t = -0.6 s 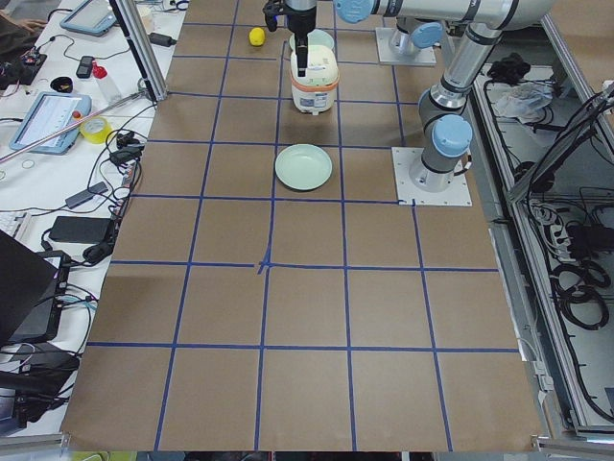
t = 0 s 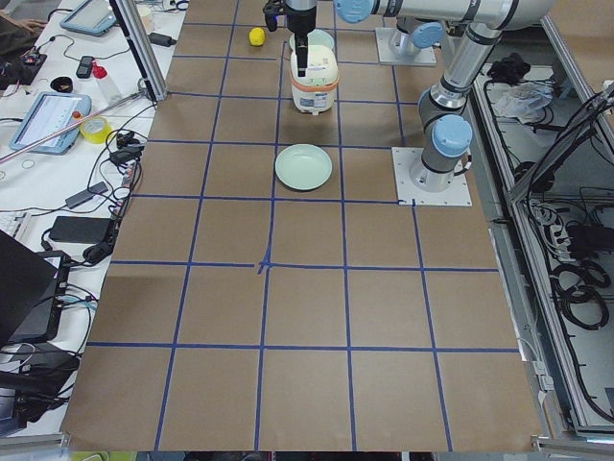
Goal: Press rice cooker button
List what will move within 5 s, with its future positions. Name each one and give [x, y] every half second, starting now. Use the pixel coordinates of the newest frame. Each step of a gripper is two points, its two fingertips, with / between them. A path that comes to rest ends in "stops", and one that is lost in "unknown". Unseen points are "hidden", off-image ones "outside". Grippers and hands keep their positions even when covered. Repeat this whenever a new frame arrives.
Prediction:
white rice cooker lid: [315, 65] [315, 65] [315, 65] [315, 65] [315, 65] [315, 65] [315, 63] [317, 59] [319, 54] stops
right gripper: [303, 29]/[303, 26] [303, 29]/[303, 26] [303, 29]/[303, 27] [306, 34]/[306, 32] [310, 41]/[310, 39] [312, 47]/[312, 45] [312, 48]/[312, 46] [309, 40]/[309, 38] [305, 32]/[305, 30] [303, 28]/[303, 26] [302, 25]/[302, 23]

